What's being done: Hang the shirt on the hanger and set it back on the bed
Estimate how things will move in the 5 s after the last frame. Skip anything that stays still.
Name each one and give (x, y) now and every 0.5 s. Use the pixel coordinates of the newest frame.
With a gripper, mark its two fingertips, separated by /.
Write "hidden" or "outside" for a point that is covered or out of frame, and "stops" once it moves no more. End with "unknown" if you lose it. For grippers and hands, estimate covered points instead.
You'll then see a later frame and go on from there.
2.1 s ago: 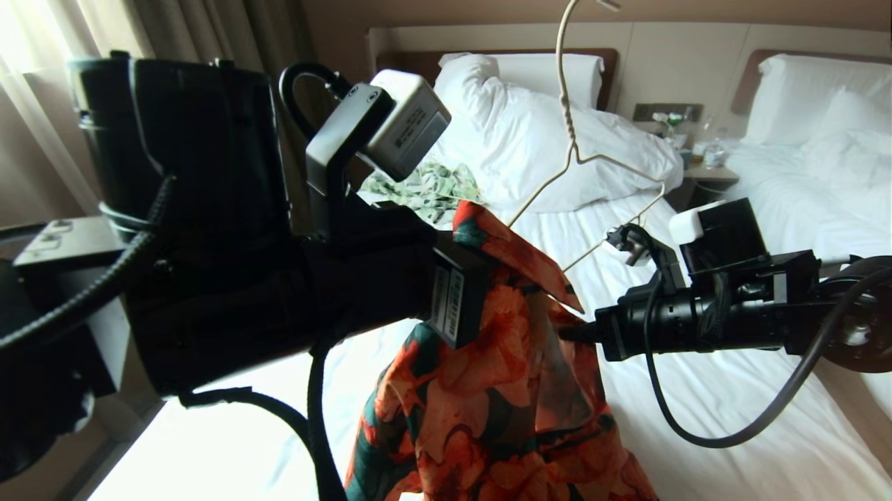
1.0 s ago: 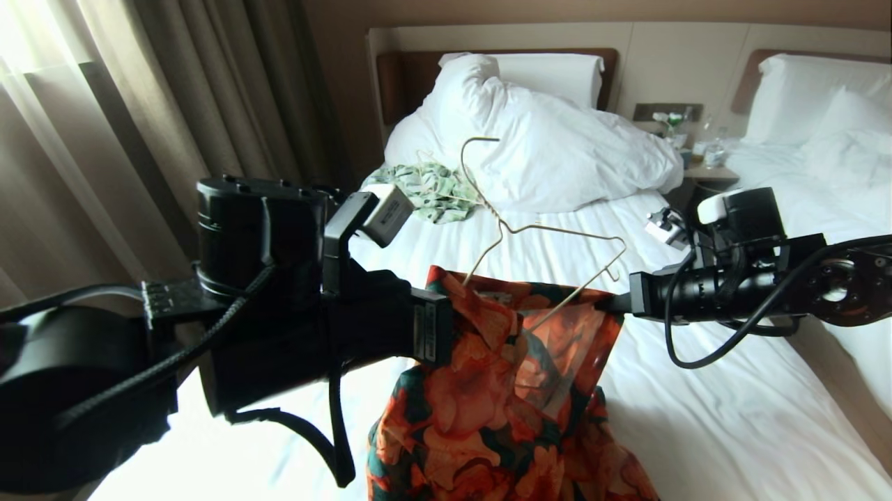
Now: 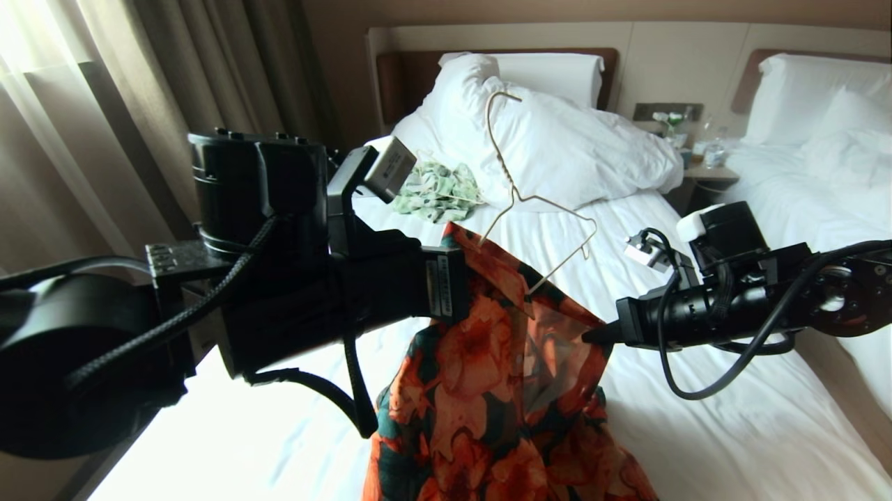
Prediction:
orange floral shirt: (502, 390) (495, 386) (490, 386) (485, 387) (482, 390) (489, 392) (495, 395) (507, 411) (516, 416) stops
beige wire hanger: (510, 231) (513, 215) (502, 219) (490, 223) (471, 233) (490, 234) (509, 236) (501, 284) (495, 298) (502, 278) (505, 281)
robot's left gripper: (478, 259)/(481, 260) (478, 246)/(481, 246) (472, 234)/(475, 235) (457, 233)/(460, 233) (436, 259)/(439, 259) (445, 260)/(448, 260) (476, 262)/(479, 262) (465, 329)/(469, 330) (456, 341)/(459, 342) (463, 336)/(466, 337) (471, 348)/(475, 349)
robot's right gripper: (581, 337)/(582, 337) (564, 347)/(593, 346) (547, 352)/(574, 349) (564, 351)/(565, 351) (579, 327)/(579, 327) (582, 316)/(582, 316) (577, 313)/(577, 314) (583, 299)/(584, 299) (591, 295)/(592, 296) (593, 284)/(593, 284) (589, 281)/(590, 282)

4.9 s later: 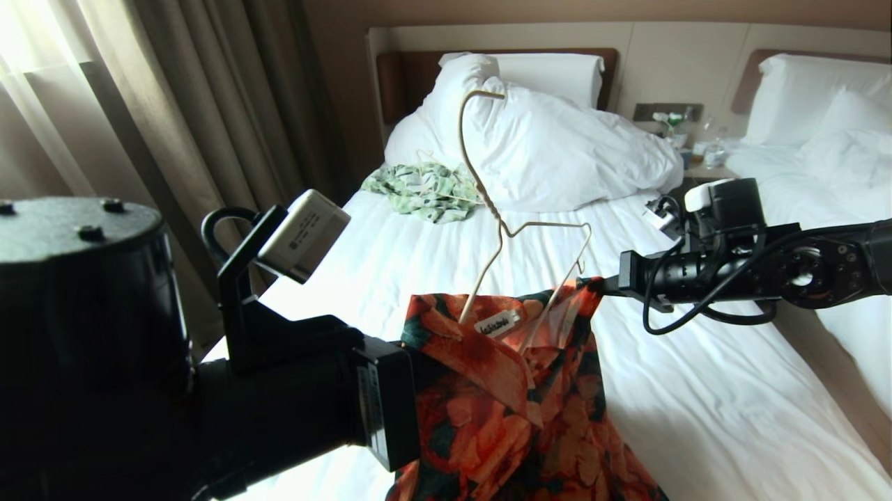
orange floral shirt: (519, 415) (526, 415) (531, 418) (536, 420) (544, 424) (555, 424) (556, 424) (545, 420) (550, 422) (554, 426) (559, 429)
beige wire hanger: (505, 278) (506, 299) (510, 307) (515, 314) (521, 327) (524, 345) (524, 351) (514, 322) (525, 322) (550, 334) (574, 363)
robot's left gripper: (470, 341)/(473, 342) (472, 382)/(475, 383) (479, 400)/(483, 402) (482, 396)/(486, 397) (490, 442)/(494, 445) (493, 460)/(496, 463) (494, 467)/(498, 470) (486, 445)/(489, 448) (500, 468)/(505, 471) (522, 484)/(526, 489) outside
robot's right gripper: (590, 285)/(590, 285) (590, 272)/(590, 273) (591, 270)/(592, 270) (590, 271)/(590, 271) (590, 268)/(591, 269) (589, 263)/(589, 263) (591, 264)/(592, 264) (592, 258)/(593, 259) (587, 252)/(588, 252) (574, 263)/(575, 263) (576, 261)/(576, 262)

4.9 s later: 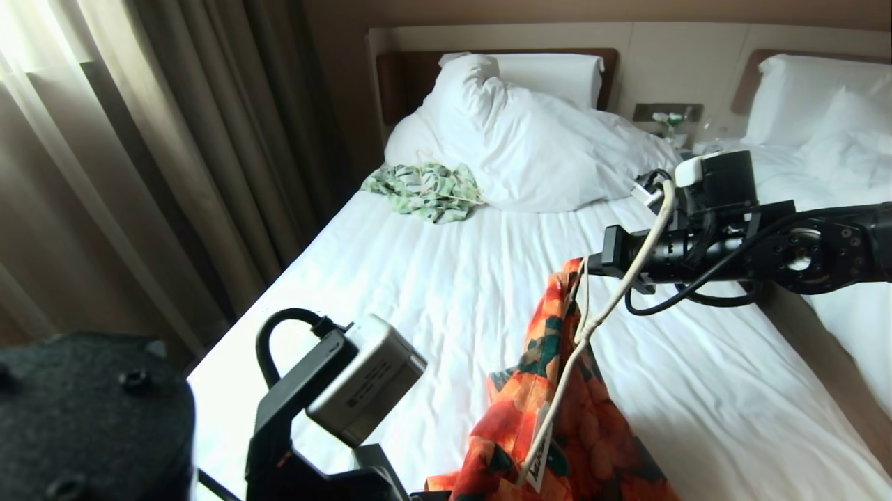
orange floral shirt: (560, 429) (558, 429) (560, 431) (590, 412) (620, 392) (609, 364) (592, 325) (579, 284) (574, 264) (577, 260) (613, 280)
beige wire hanger: (574, 359) (574, 372) (566, 365) (592, 327) (618, 290) (604, 250) (593, 193) (592, 102) (597, 35) hidden hidden
robot's left gripper: outside outside (518, 488)/(522, 491) (536, 433)/(540, 436) (585, 356)/(589, 358) (567, 292)/(571, 293) (548, 231)/(552, 230) (549, 134)/(554, 132) (552, 27)/(557, 24) (548, 1)/outside (561, 30)/(566, 27)
robot's right gripper: (574, 261)/(575, 261) (583, 262)/(584, 262) (600, 262)/(600, 263) (618, 258)/(618, 259) (647, 213)/(648, 214) (677, 187)/(677, 188) (654, 206)/(655, 207) (684, 131)/(684, 132) (708, 103)/(708, 104) (725, 139)/(736, 165) (846, 215)/(845, 223)

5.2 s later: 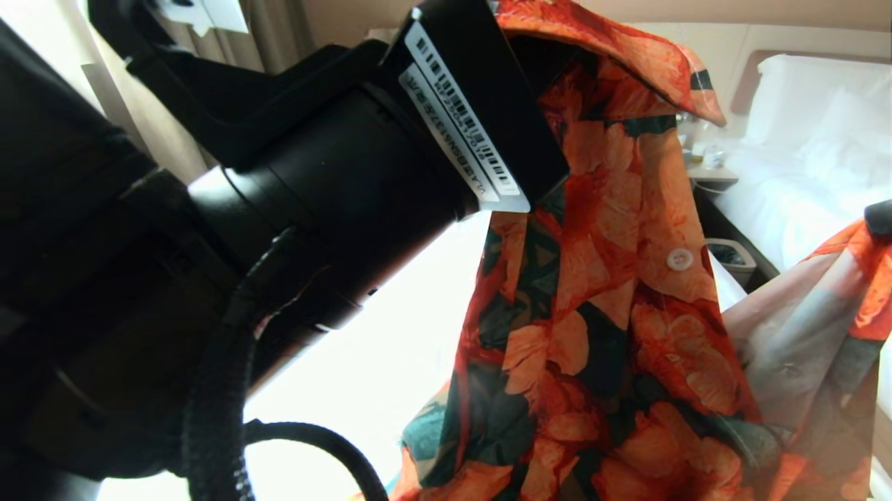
orange floral shirt: (634, 292) (642, 298) (644, 307) (622, 299) (602, 288) (601, 283) (599, 277) (597, 267) stops
robot's left gripper: (567, 40)/(572, 37) (571, 81)/(577, 79) (597, 107)/(603, 106) (607, 112)/(613, 111) (608, 105)/(614, 104) (606, 101)/(612, 99) (607, 97)/(613, 95) (606, 82)/(612, 80) stops
robot's right gripper: (872, 203)/(862, 216) (860, 226)/outside (833, 233)/(863, 264) (829, 165)/(807, 268) (823, 89)/(798, 219) (771, 216)/(803, 254) (770, 292)/(772, 293) (726, 326)/(765, 301) (676, 298)/(719, 242) (672, 329)/(710, 258) (642, 327)/(669, 249)

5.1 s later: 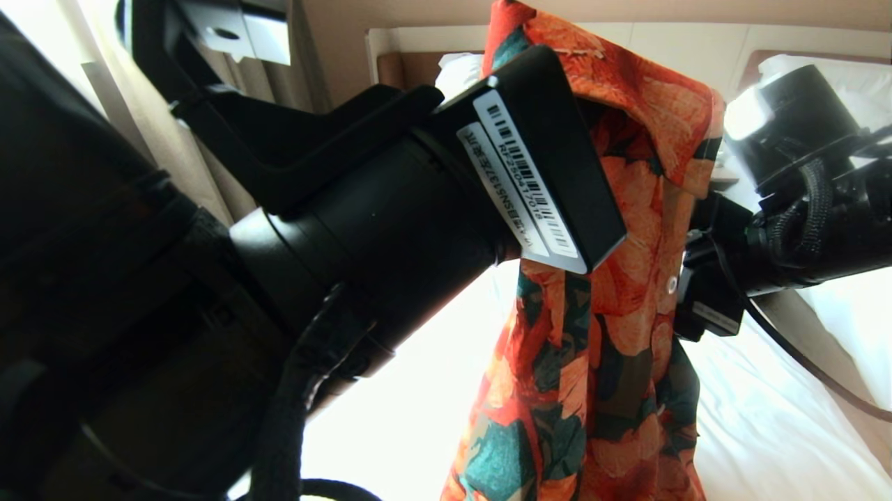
orange floral shirt: (592, 266) (588, 264) (583, 264) (591, 310) (599, 355) (619, 371) (638, 388) (686, 410) (728, 405) (740, 405) (717, 381)
beige wire hanger: hidden hidden hidden hidden hidden hidden hidden (751, 315) (767, 315) hidden (801, 257)
robot's left gripper: (604, 77)/(611, 75) (603, 73)/(609, 71) (602, 72)/(608, 70) (601, 81)/(607, 79) (634, 211)/(639, 212) (616, 257)/(621, 260) (592, 355)/(597, 361) (680, 381)/(686, 387) (717, 304)/(784, 359) (736, 273)/(890, 387) (726, 148)/outside
robot's right gripper: (635, 324)/(662, 247) (604, 326)/(622, 257) (587, 278)/(588, 276) (590, 258)/(590, 257) (665, 219)/(666, 218) (738, 158)/(739, 156) (788, 122)/(789, 120) (787, 130)/(788, 128) (800, 130)/(801, 128) (806, 127)/(807, 125) (808, 140)/(809, 138)

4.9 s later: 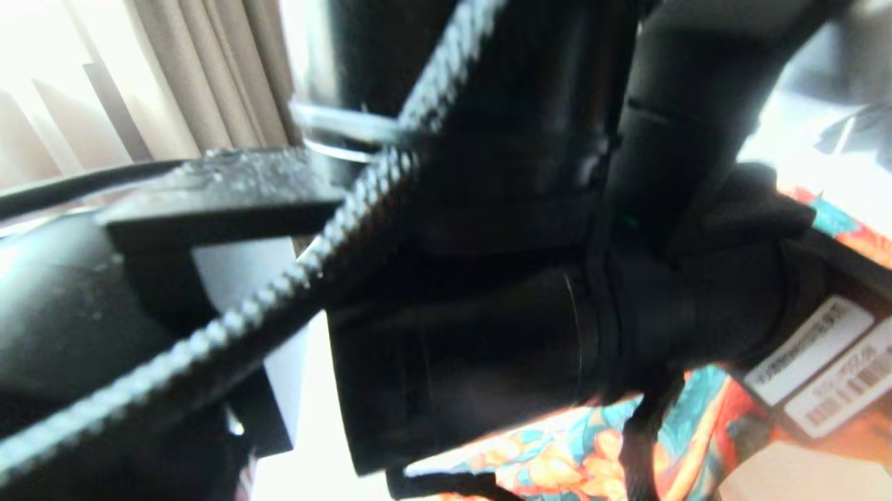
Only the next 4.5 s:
orange floral shirt: (718, 383) (713, 371) (707, 359) (699, 344) (692, 313) (703, 304) (720, 306) (715, 296) (733, 287) (739, 285)
beige wire hanger: (801, 257) (797, 253) (789, 237) (776, 202) (779, 148) (786, 127) (793, 120) (775, 106) (779, 99) (787, 95)
robot's left gripper: (731, 186)/outside (678, 127)/(826, 202) (663, 137)/(804, 219) (651, 147)/(724, 188) (525, 161)/(527, 162) (450, 181)/(452, 182) (447, 180)/(449, 181) (454, 181)/(456, 182) (449, 190)/(450, 191) (425, 188)/(427, 189)
robot's right gripper: (810, 137)/(811, 135) (811, 145)/(812, 143) (812, 144)/(813, 142) (815, 94)/(816, 92) outside outside outside outside outside outside

